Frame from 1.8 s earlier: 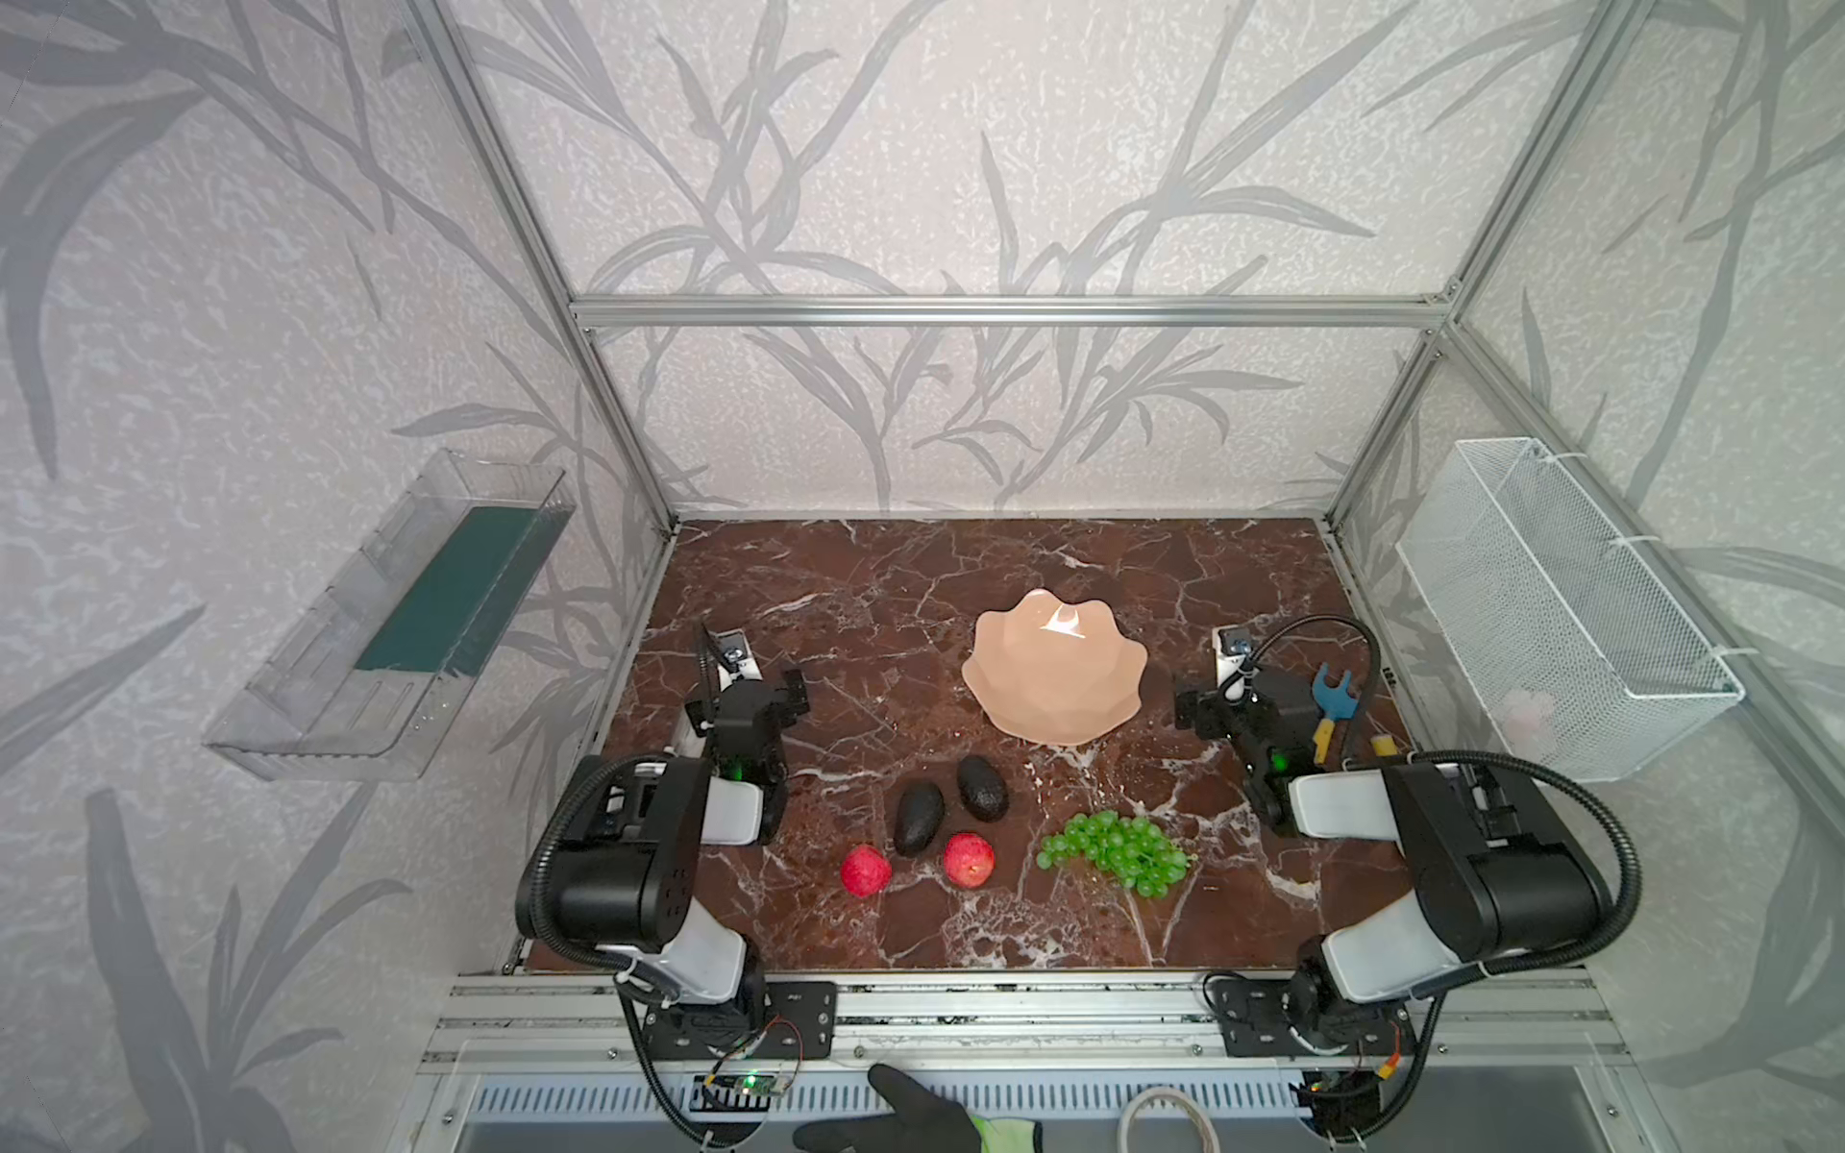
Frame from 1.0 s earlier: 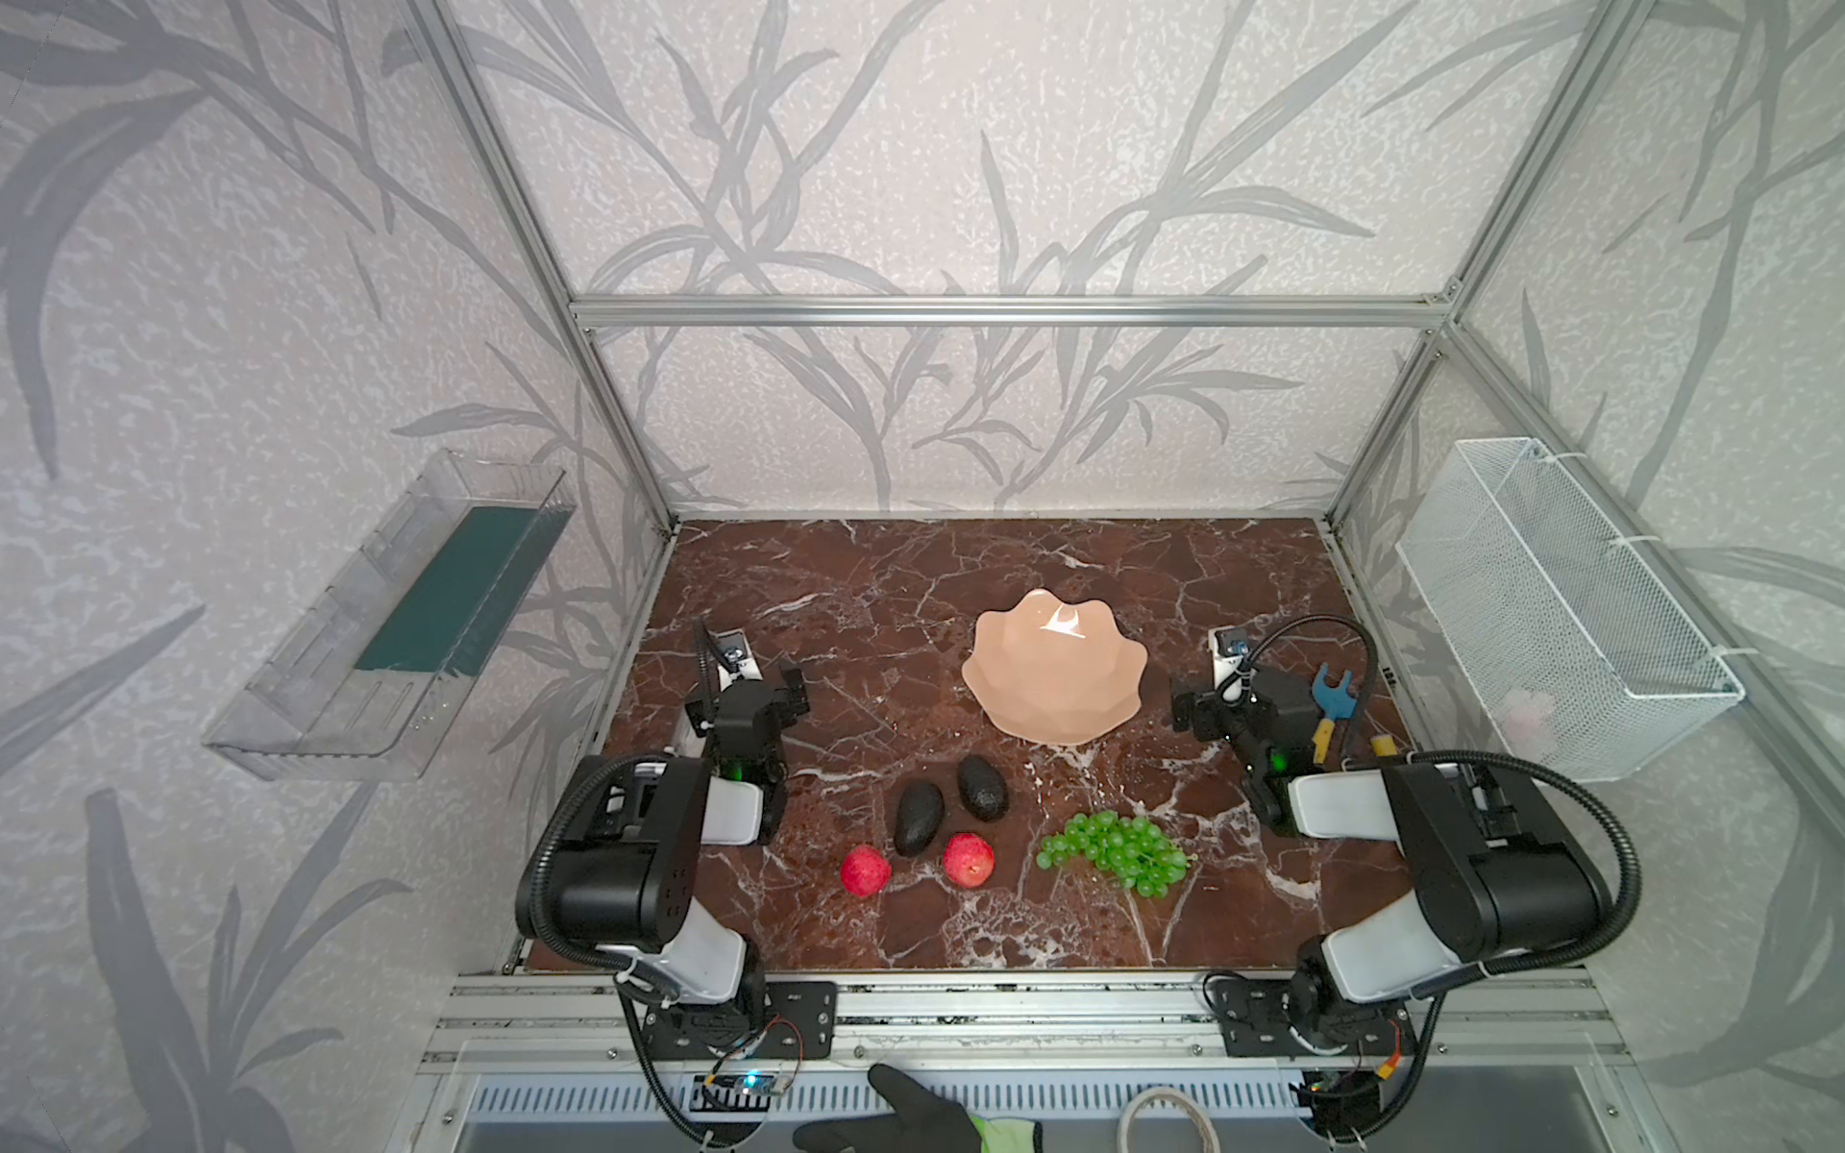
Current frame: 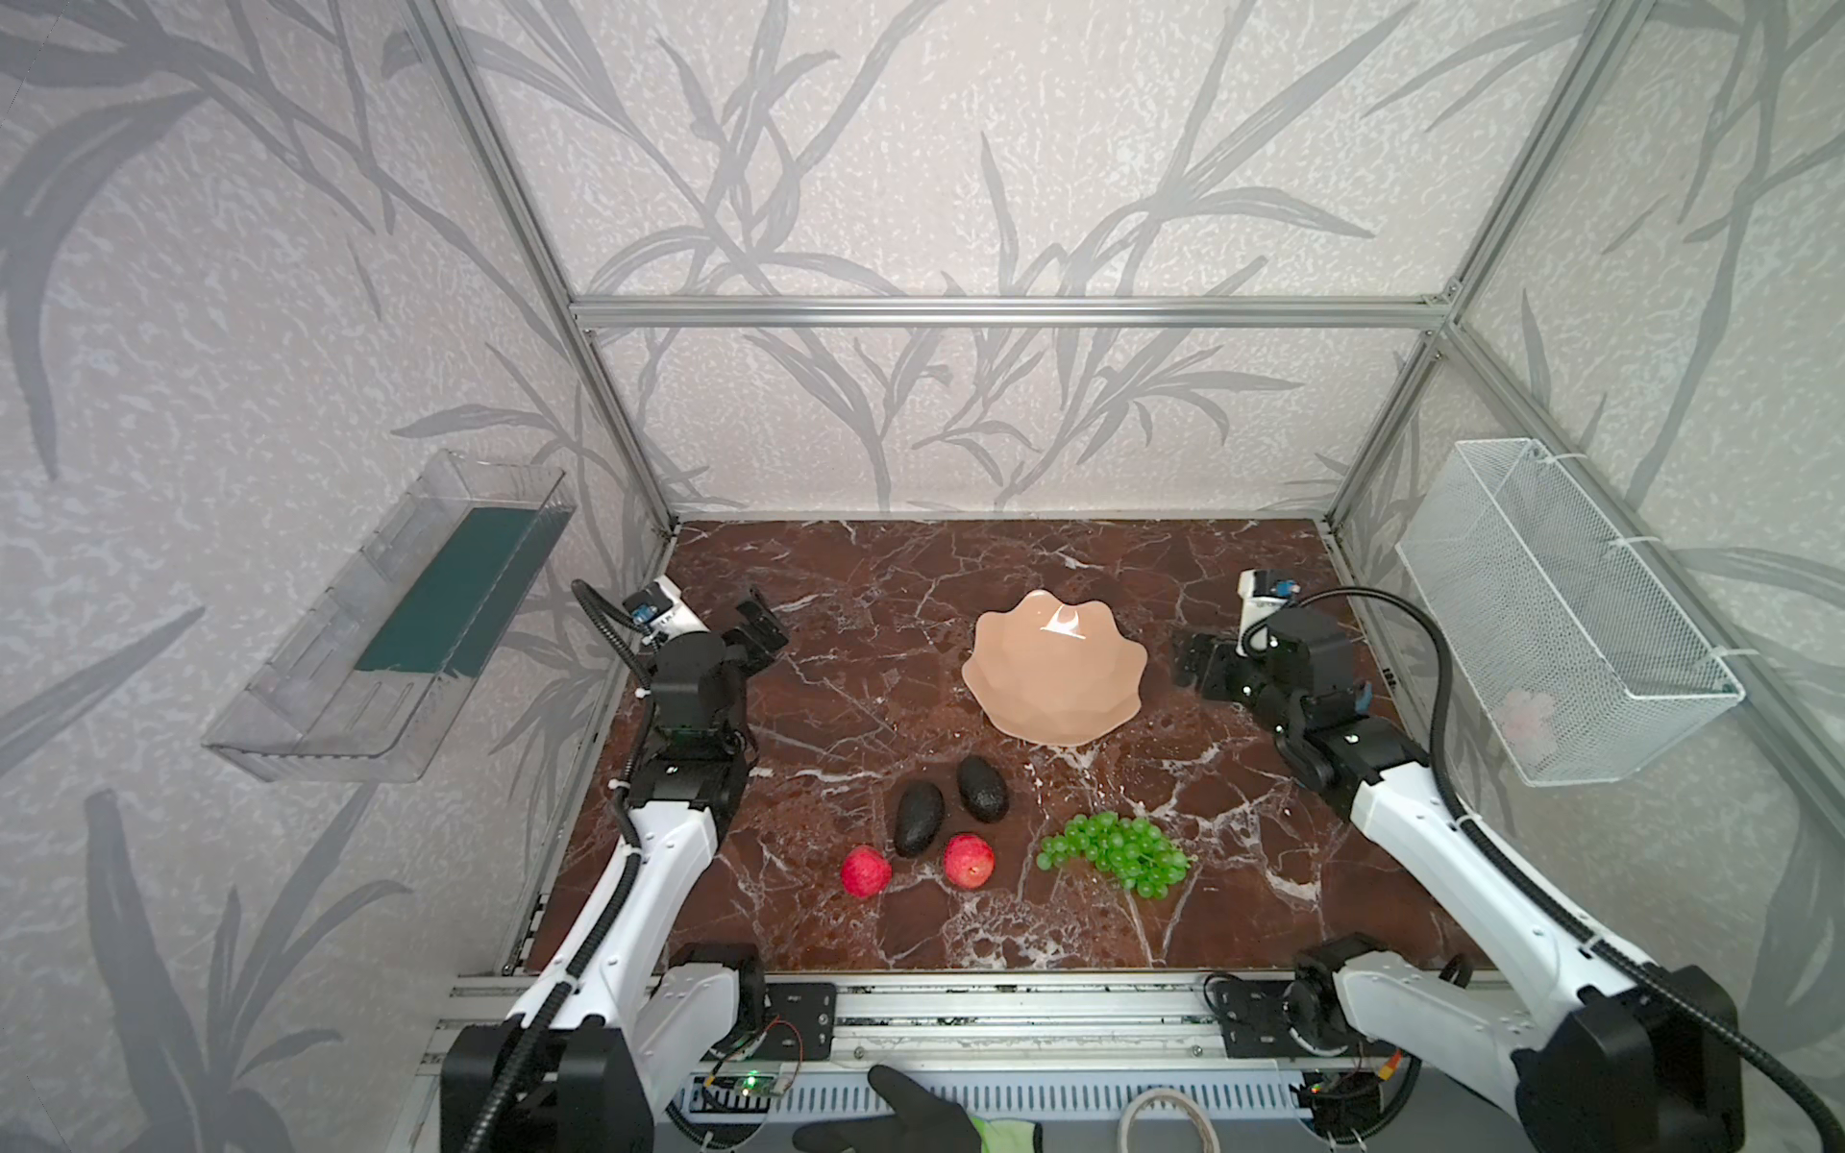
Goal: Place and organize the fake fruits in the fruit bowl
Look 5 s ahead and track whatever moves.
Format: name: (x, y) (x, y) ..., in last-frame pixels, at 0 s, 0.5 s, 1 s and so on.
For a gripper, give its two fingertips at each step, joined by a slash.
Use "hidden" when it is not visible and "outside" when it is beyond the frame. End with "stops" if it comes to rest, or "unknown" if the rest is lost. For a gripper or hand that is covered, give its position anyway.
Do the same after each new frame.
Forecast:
dark avocado: (980, 787) (980, 787) (980, 787) (983, 769) (1024, 696) (1042, 666) stops
robot's left gripper: (689, 626)/(752, 587) (713, 659)/(773, 619) (715, 667)/(775, 626) (714, 666)/(774, 624) (714, 668)/(774, 626) (714, 675)/(775, 632) (722, 688)/(782, 646) (753, 703)/(809, 666) (804, 808)/(868, 780) (814, 868)/(881, 846) (833, 875)/(876, 859)
robot's right gripper: (1169, 633)/(1232, 641) (1007, 765)/(1062, 741) (961, 792)/(1013, 770) (966, 788)/(1002, 772) (1006, 689)/(1045, 677) (1037, 669)/(1072, 660) (1025, 677)/(1061, 667) (1022, 651)/(1081, 637) (1049, 652)/(1116, 637) stops

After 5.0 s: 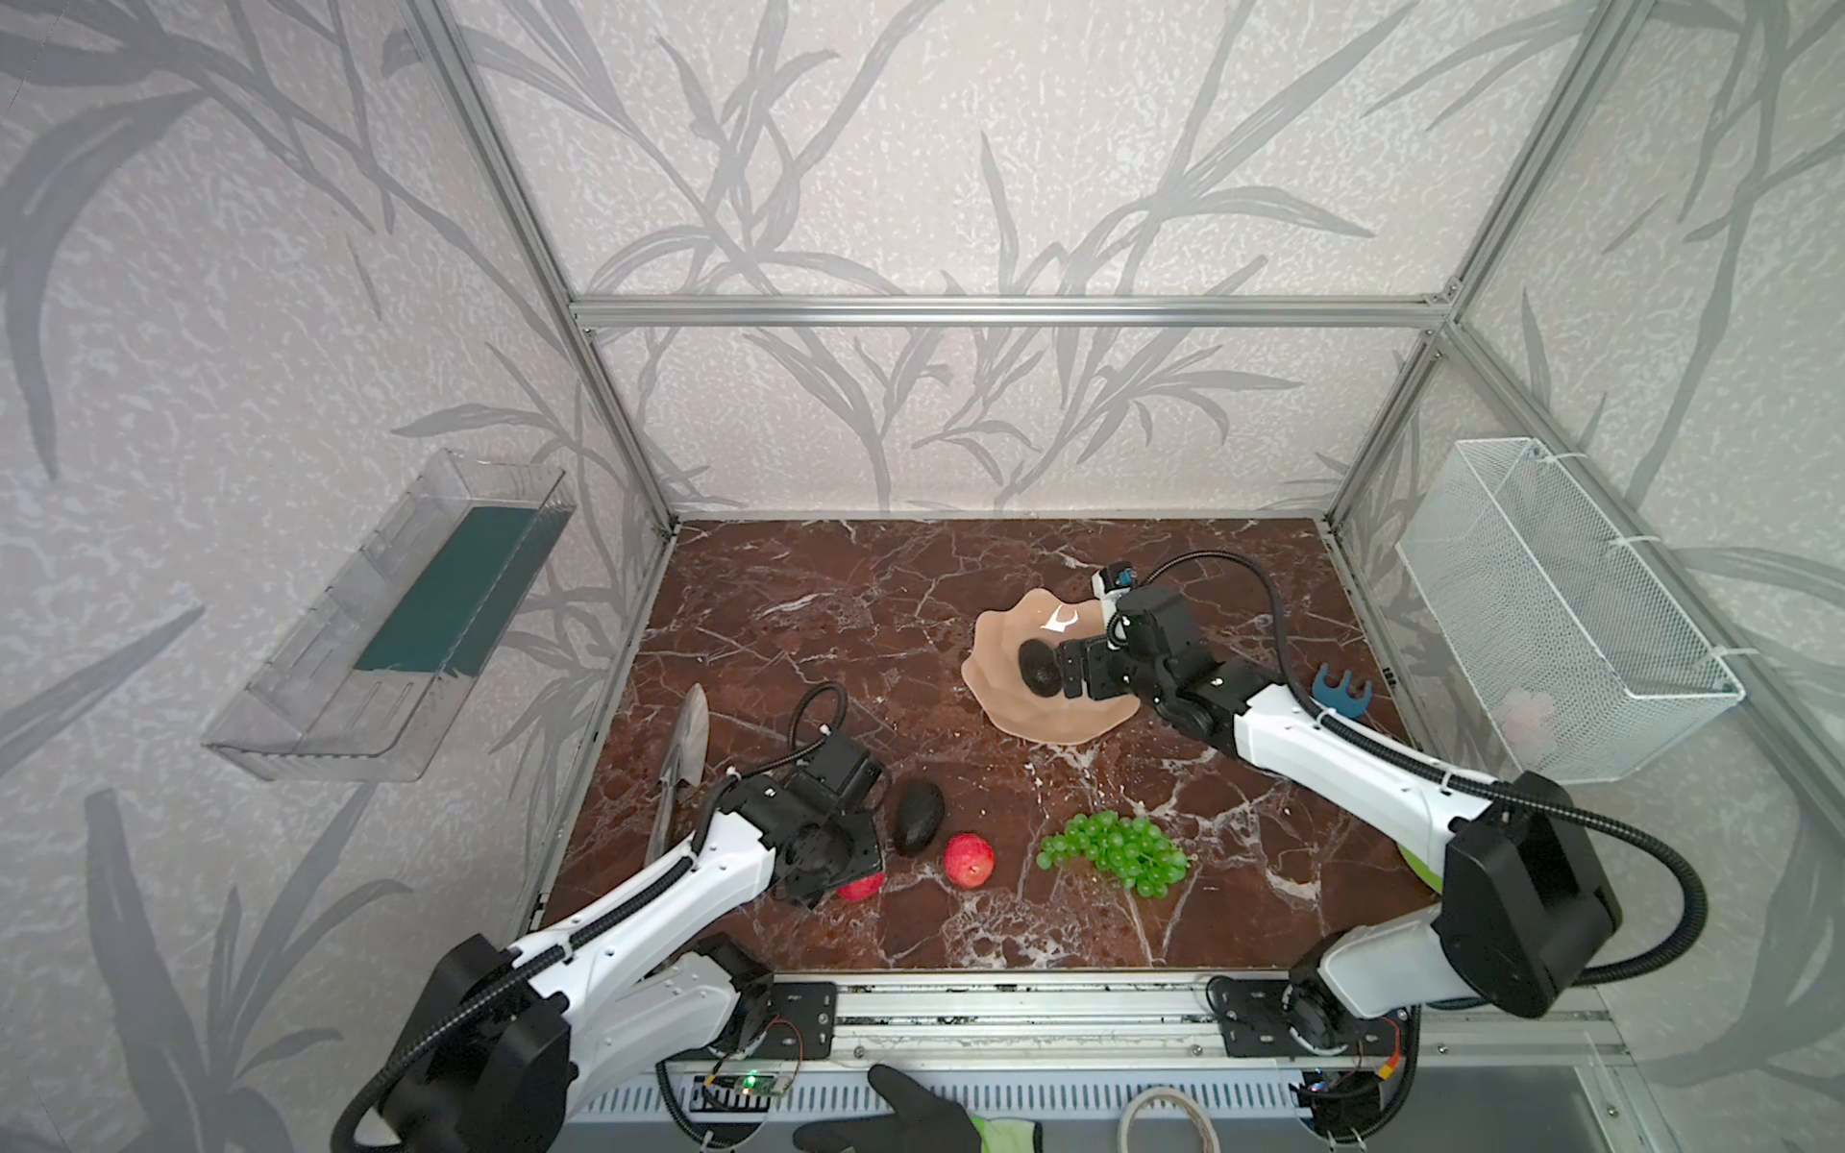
red apple: (856, 873) (883, 803) (968, 701) (1008, 678) (1017, 686) (1048, 703) stops
robot's left gripper: (836, 873)/(874, 860) (860, 804)/(889, 794) (965, 658)/(992, 654) (997, 677)/(1023, 674) (1005, 675)/(1038, 671) (995, 667)/(1040, 661) (841, 622)/(904, 603) (765, 677)/(830, 648) (760, 686)/(825, 656) stops
robot's right gripper: (1057, 653)/(1124, 639) (1059, 650)/(1126, 638) (1102, 666)/(1172, 656) (1121, 676)/(1192, 668) (1123, 676)/(1194, 668) (1120, 681)/(1189, 671) (1002, 792)/(1058, 755) (941, 868)/(994, 822) (948, 877)/(992, 842) (976, 827)/(1010, 802) (1074, 658)/(1110, 649)

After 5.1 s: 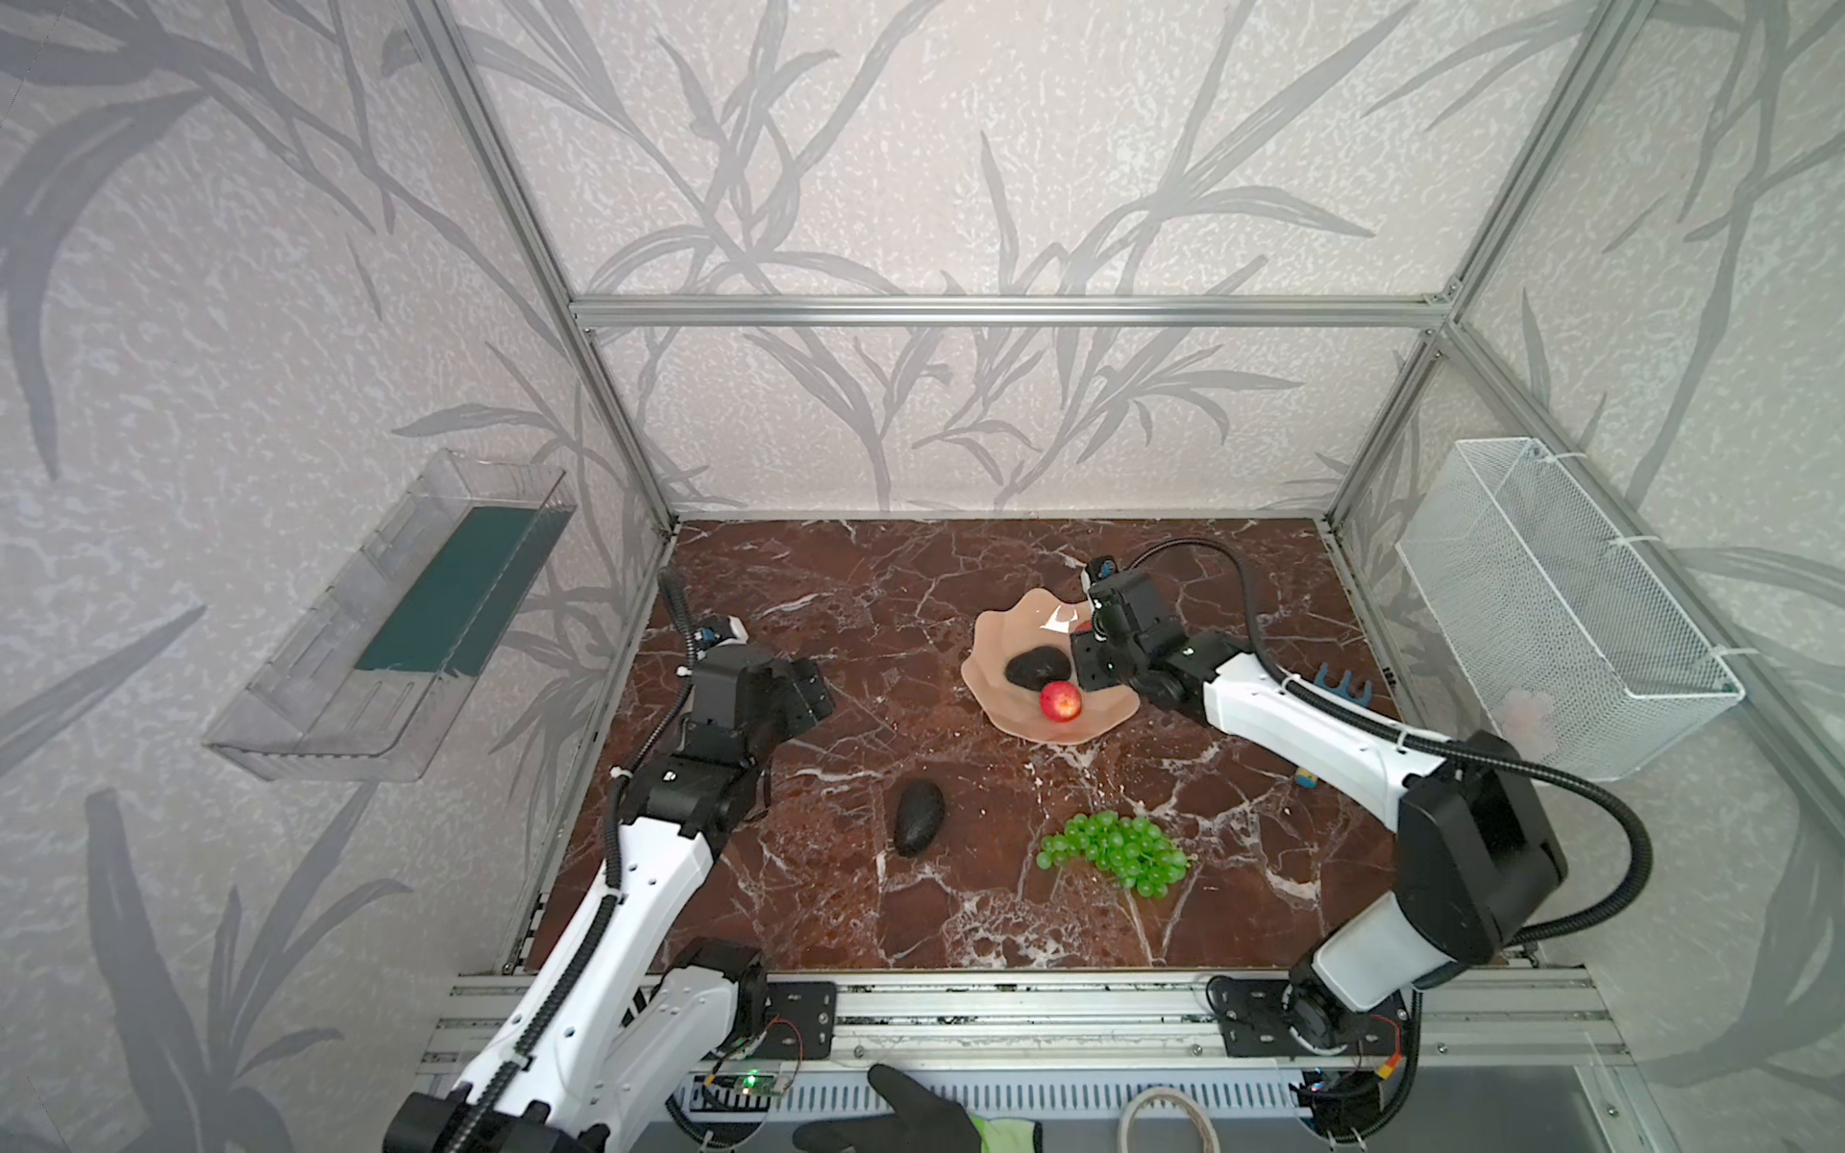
dark avocado: (917, 816) (917, 816) (917, 816) (917, 816) (914, 816) (925, 775) (995, 677) (1026, 680) stops
robot's left gripper: (753, 700)/(817, 669) (777, 720)/(836, 691) (802, 763)/(855, 734) (856, 796)/(912, 778) (886, 828)/(940, 817) (914, 786)/(951, 780) (985, 689)/(1021, 687) (1017, 689)/(1052, 688) (1011, 688)/(1056, 686) (992, 654)/(1042, 652) (843, 620)/(912, 609)
robot's right gripper: (1075, 649)/(1111, 641) (1074, 655)/(1108, 649) (1063, 648)/(1105, 641) (1067, 632)/(1125, 626) (1090, 643)/(1156, 637) (1093, 649)/(1159, 643) (1115, 652)/(1184, 647) (1124, 659)/(1193, 653) (1126, 659)/(1196, 654) (1116, 688)/(1182, 677) (1093, 835)/(1152, 807)

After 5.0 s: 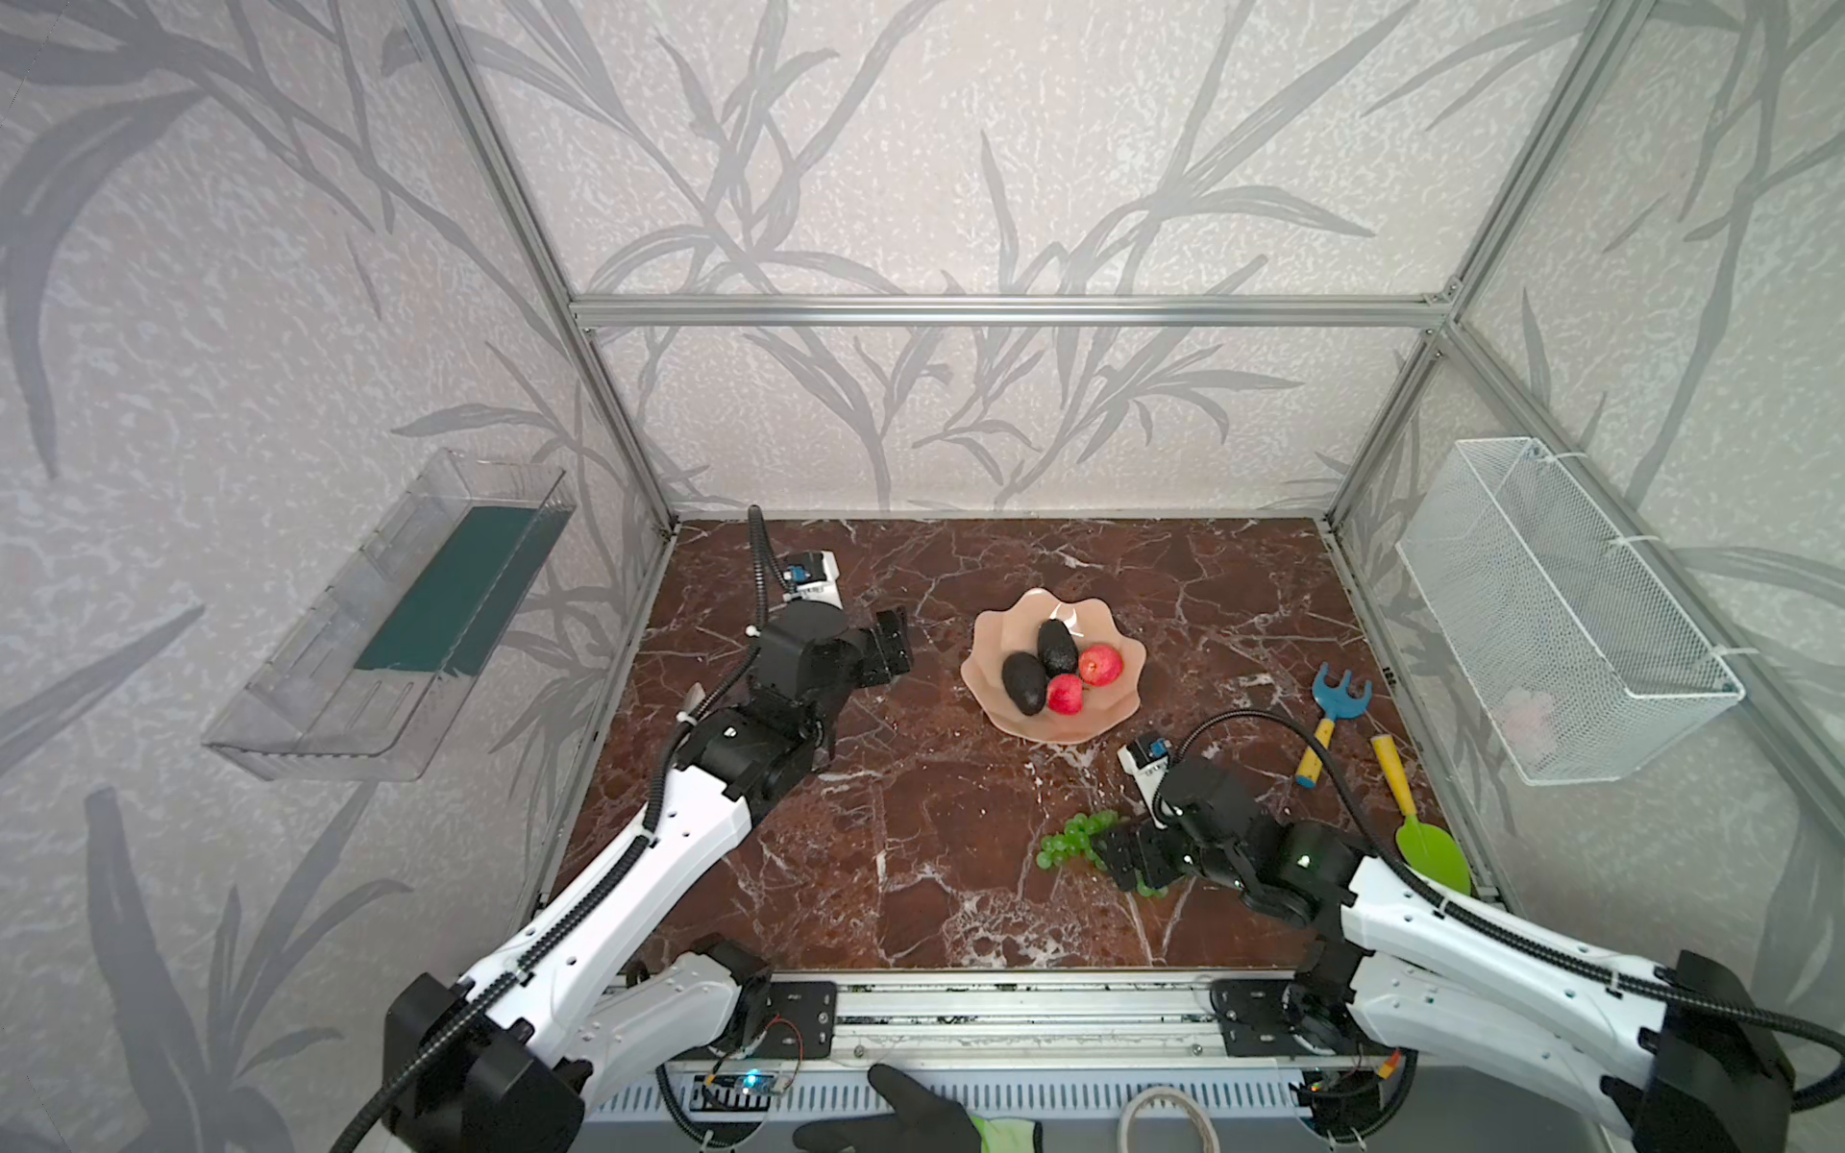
green grape bunch: (1116, 850) (1116, 850) (1109, 857) (1107, 856) (1098, 816) (1067, 709) (1072, 700) stops
robot's left gripper: (837, 623)/(905, 611) (822, 629)/(890, 615) (821, 632)/(889, 618) (813, 637)/(881, 622) (806, 639)/(874, 624) (789, 645)/(859, 628) (773, 651)/(843, 633) (750, 655)/(824, 635) (703, 694)/(781, 672) (686, 703)/(759, 678) (703, 670)/(775, 651)
robot's right gripper: (1093, 840)/(1152, 813) (1095, 851)/(1153, 829) (1099, 838)/(1130, 827) (1101, 821)/(1122, 813) (1091, 781)/(1112, 773) (1064, 673)/(1087, 666) (1060, 641)/(1083, 638) (1046, 618)/(1106, 607) (1168, 683)/(1243, 676) (1192, 686)/(1264, 681) (1180, 679)/(1250, 671)

